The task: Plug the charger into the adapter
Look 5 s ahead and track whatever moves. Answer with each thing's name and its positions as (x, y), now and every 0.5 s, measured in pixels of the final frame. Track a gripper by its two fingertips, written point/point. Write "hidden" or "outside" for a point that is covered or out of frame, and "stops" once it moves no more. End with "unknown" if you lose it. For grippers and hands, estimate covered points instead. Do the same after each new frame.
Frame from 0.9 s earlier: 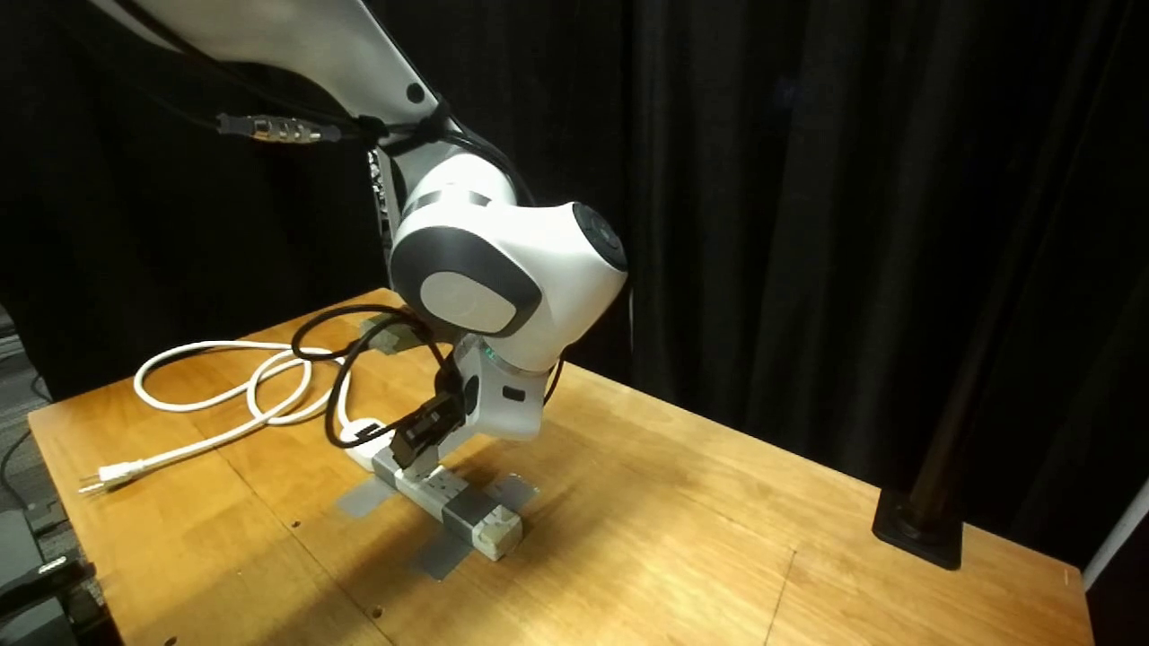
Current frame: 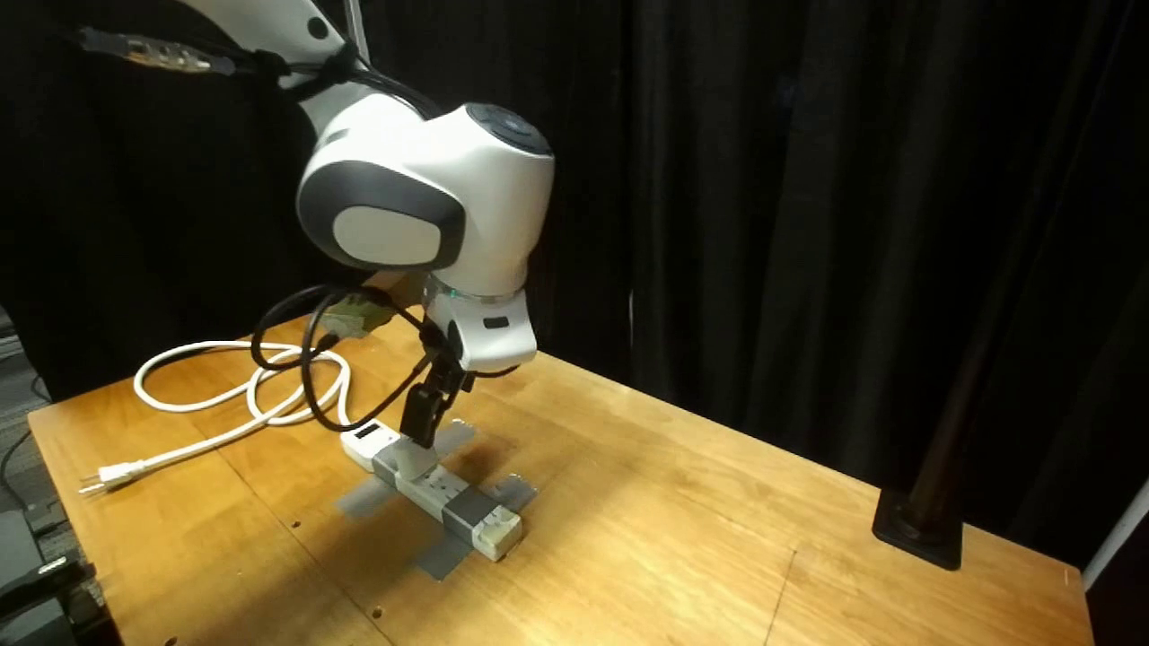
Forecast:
gripper: (423, 446)/(460, 395) (428, 446)/(447, 416) (429, 437)/(433, 434) (388, 430)/(394, 425) (379, 421)/(385, 416) (399, 420)/(404, 415) (409, 437)/(415, 433) (416, 437)/(422, 432) stops

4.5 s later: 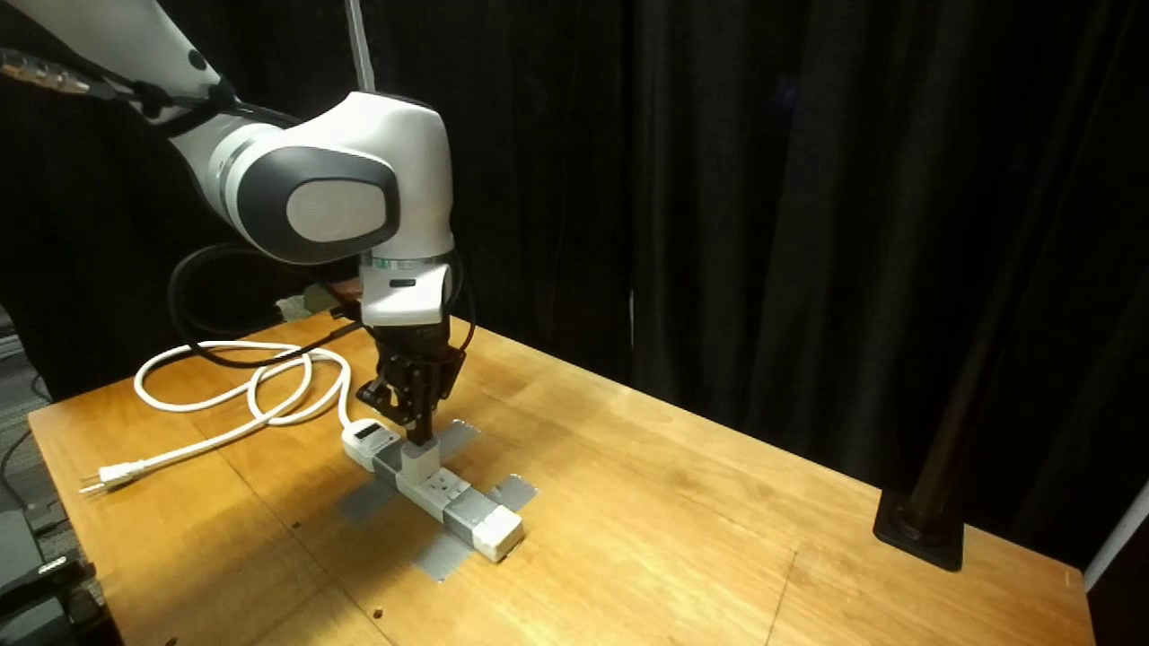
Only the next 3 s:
gripper: (417, 443)/(424, 439) (416, 444)/(422, 439) (416, 445)/(421, 439) (415, 445)/(421, 438) (412, 447)/(419, 438) (363, 515)/(397, 475) (345, 471)/(387, 418)

